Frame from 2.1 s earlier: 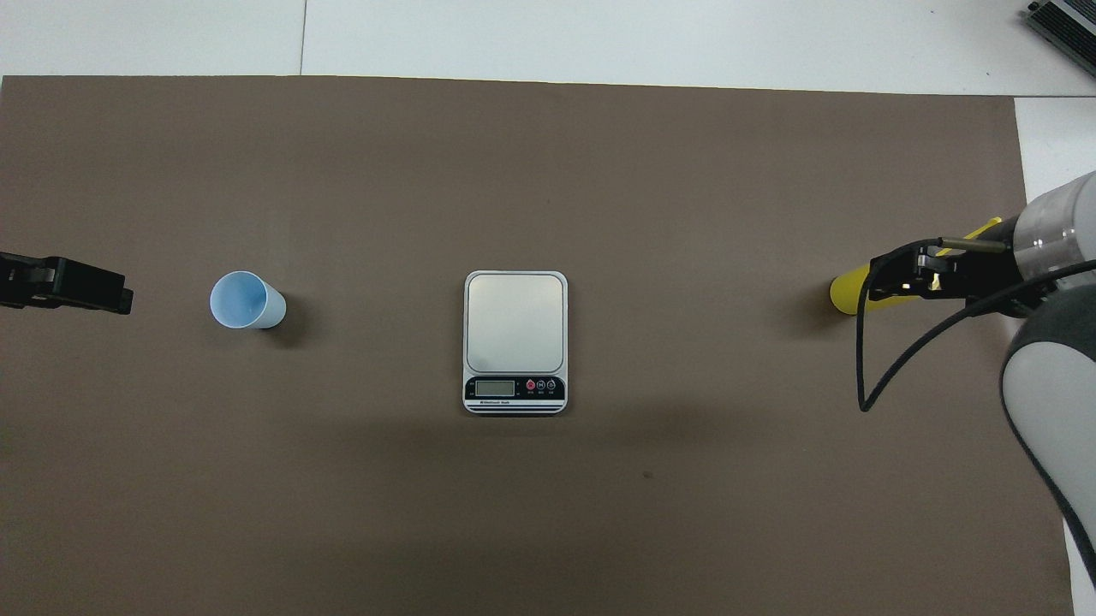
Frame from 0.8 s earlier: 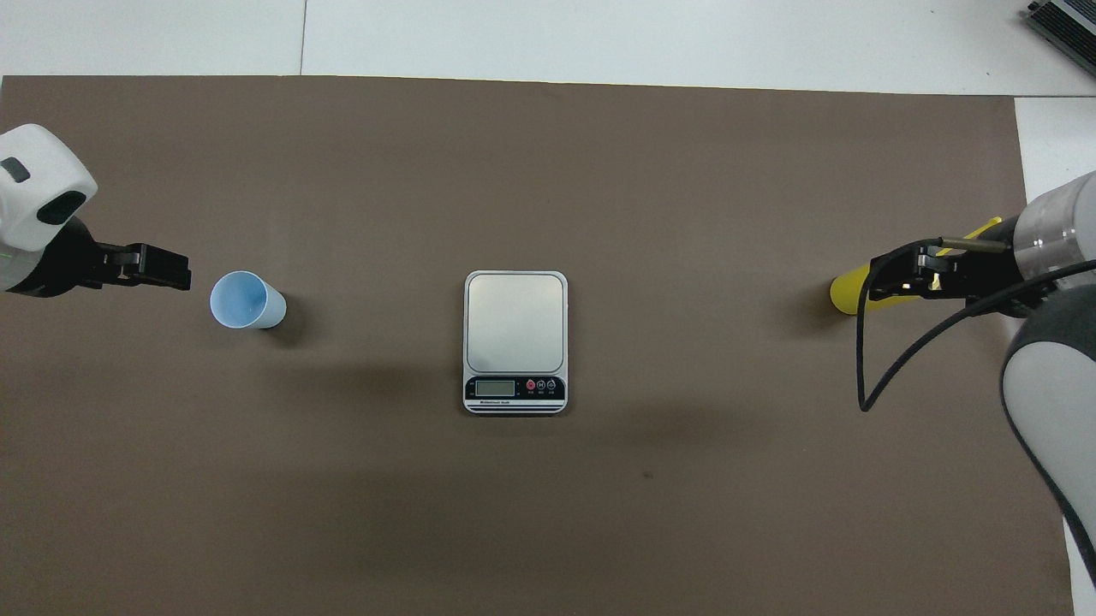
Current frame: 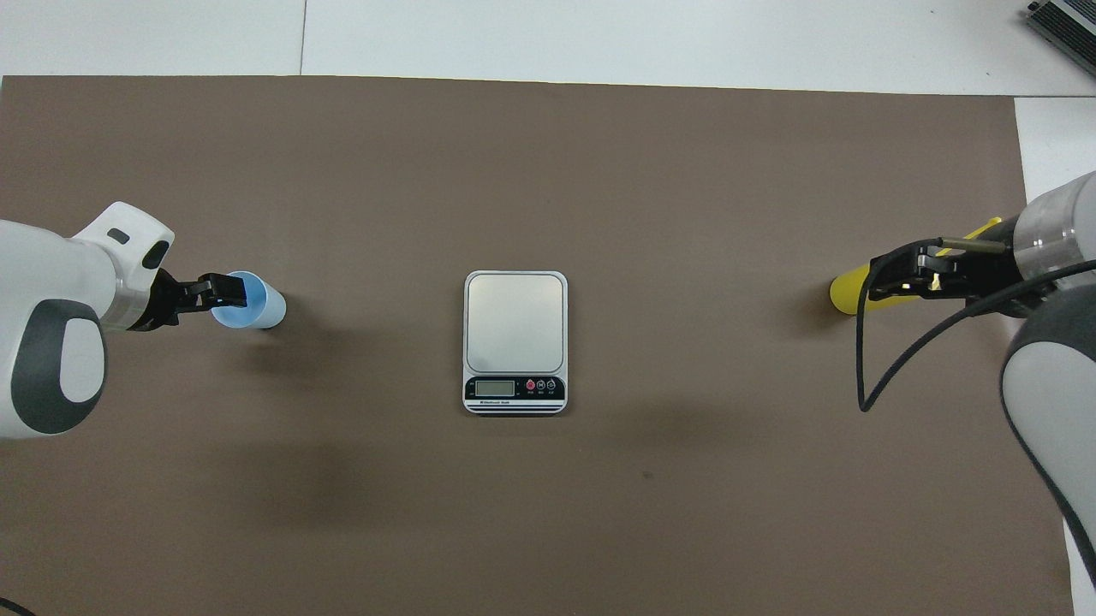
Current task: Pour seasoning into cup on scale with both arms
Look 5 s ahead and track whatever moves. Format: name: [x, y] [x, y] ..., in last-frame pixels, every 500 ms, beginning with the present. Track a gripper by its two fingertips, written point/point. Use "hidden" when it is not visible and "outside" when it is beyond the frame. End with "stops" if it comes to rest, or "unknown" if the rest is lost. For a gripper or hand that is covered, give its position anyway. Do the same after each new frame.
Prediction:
light blue plastic cup: [248, 301] [248, 301] [248, 301] [249, 273] [361, 275] [477, 295] [514, 301] stops
robot's left gripper: [236, 296]/[172, 314] [249, 300]/[191, 318] [236, 307]/[220, 312] [210, 278]/[209, 279] [329, 276]/[327, 276] [477, 307]/[475, 308] [488, 302]/[486, 302] [490, 303]/[487, 304] [473, 274]/[428, 282] [324, 257]/[244, 258] [194, 285]/[104, 276]

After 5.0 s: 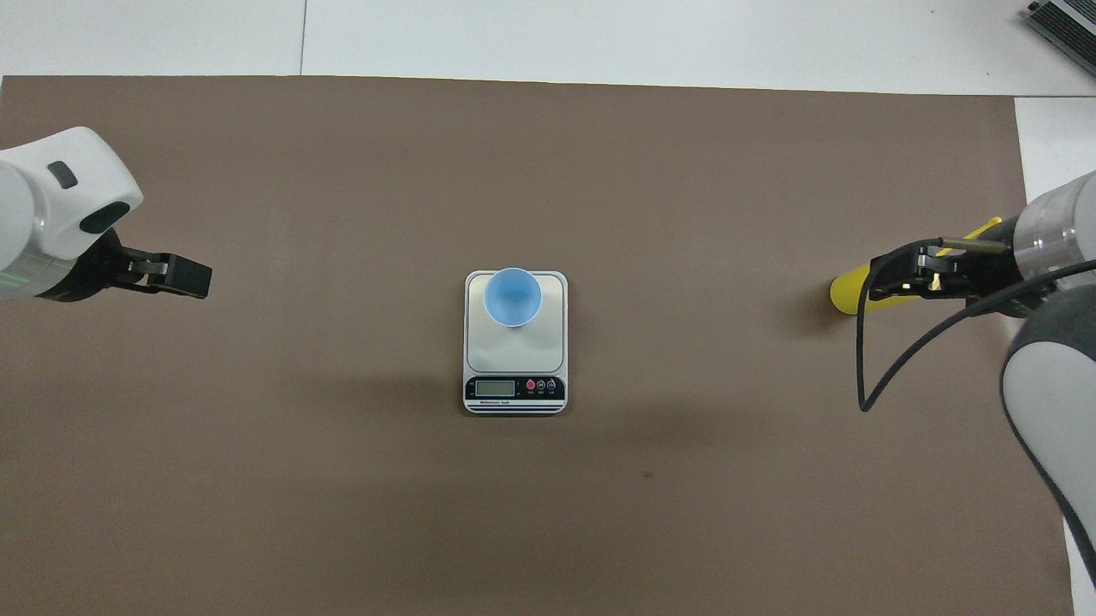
robot's left gripper: [193, 285]/[103, 276] [138, 287]/[41, 282] [134, 292]/[36, 286] [138, 293]/[42, 289] [128, 301]/[33, 299] stops
robot's right gripper: [966, 304]/[876, 290] [966, 304]/[876, 290] [966, 304]/[876, 290] [966, 304]/[876, 290] [966, 304]/[876, 290] [1006, 296]/[920, 270] [1075, 245]/[1005, 201] [1094, 234]/[1036, 188] [988, 264]/[948, 217] [975, 288]/[938, 237] [939, 299]/[910, 242]

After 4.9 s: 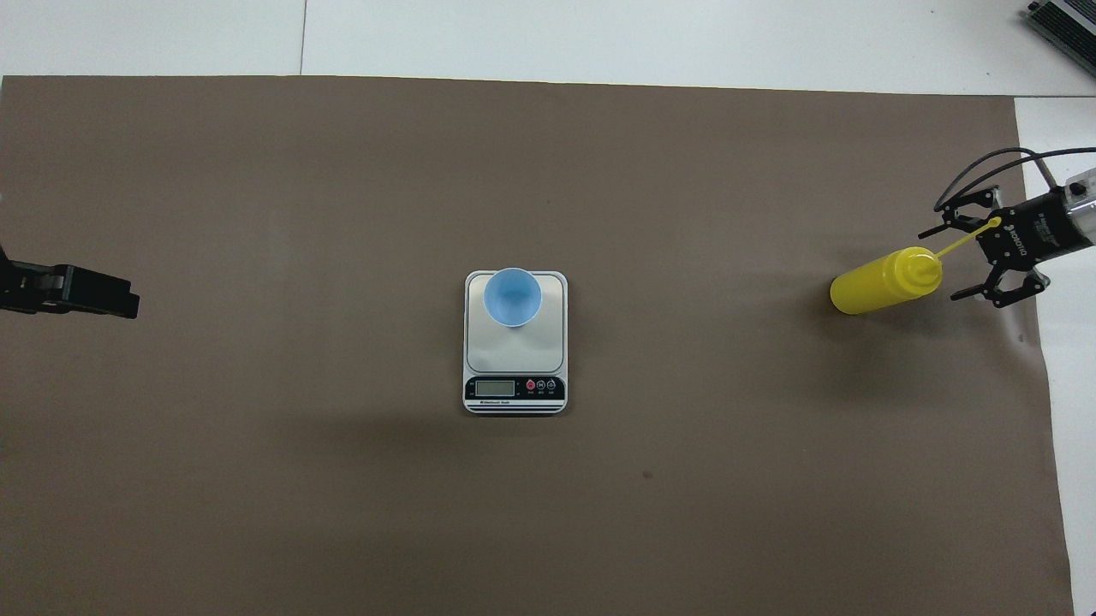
yellow squeeze bottle: [887, 281] [887, 281] [885, 281] [888, 289] [891, 281] [847, 244] [756, 232] [655, 255] [638, 250] [619, 233] [599, 216]
robot's right gripper: [952, 293]/[921, 237] [918, 304]/[895, 245] [896, 316]/[878, 257] [884, 320]/[872, 270] [889, 306]/[880, 264] [843, 268]/[837, 231] [766, 260]/[759, 222] [690, 269]/[679, 233] [638, 274]/[626, 237] [609, 243]/[593, 209] [598, 235]/[578, 203]

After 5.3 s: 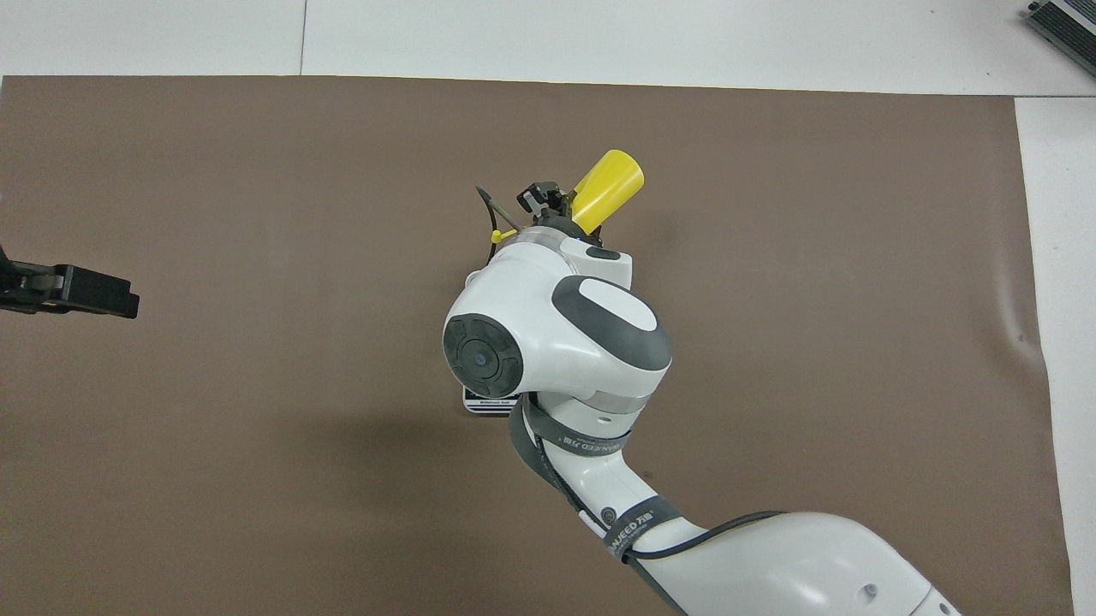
yellow squeeze bottle: [587, 205] [583, 205] [582, 203] [582, 199] [578, 197] [568, 205] [578, 193] [600, 193] [632, 187] [734, 215] [839, 244]
robot's right gripper: [593, 226]/[570, 197] [585, 216]/[561, 189] [589, 218]/[563, 194] [587, 211]/[560, 188] [582, 211]/[552, 191] [577, 211]/[546, 191] [582, 212]/[559, 181] [606, 218]/[598, 177] [662, 208]/[671, 165] [754, 209]/[766, 171] [859, 262]/[862, 227]

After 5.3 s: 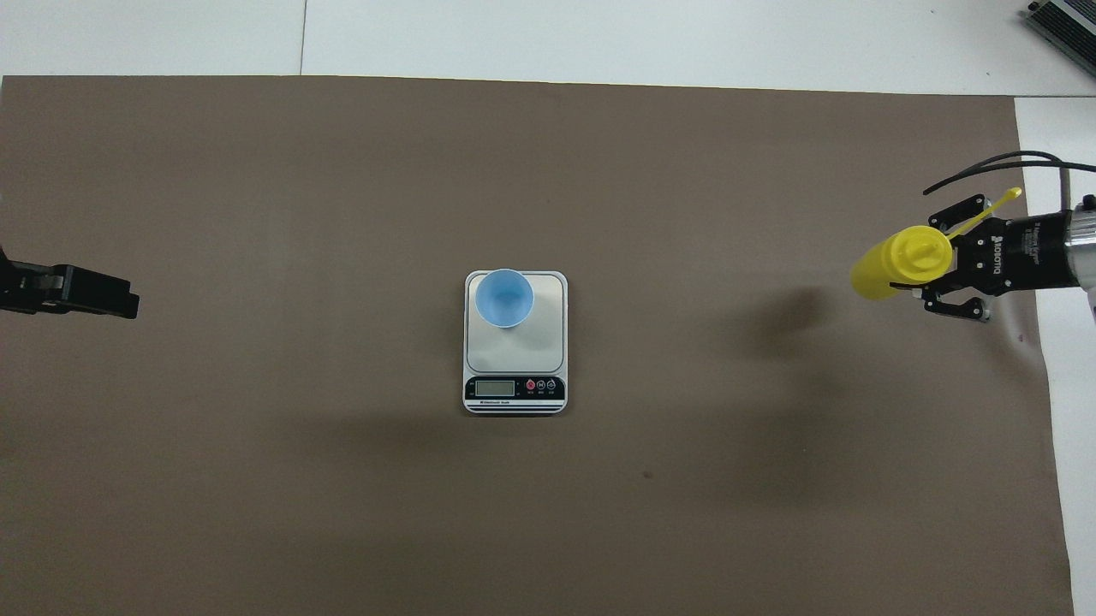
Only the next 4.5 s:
yellow squeeze bottle: [904, 262] [904, 271] [897, 286] stops
robot's right gripper: [896, 290]/[897, 258] [889, 304]/[889, 273] [902, 328]/[902, 265] [948, 317]/[948, 252] [1040, 287]/[1021, 224] [1074, 275]/[1025, 222] [975, 289]/[899, 264] [921, 298]/[835, 287] [928, 320]/[839, 315] [931, 317]/[844, 316]

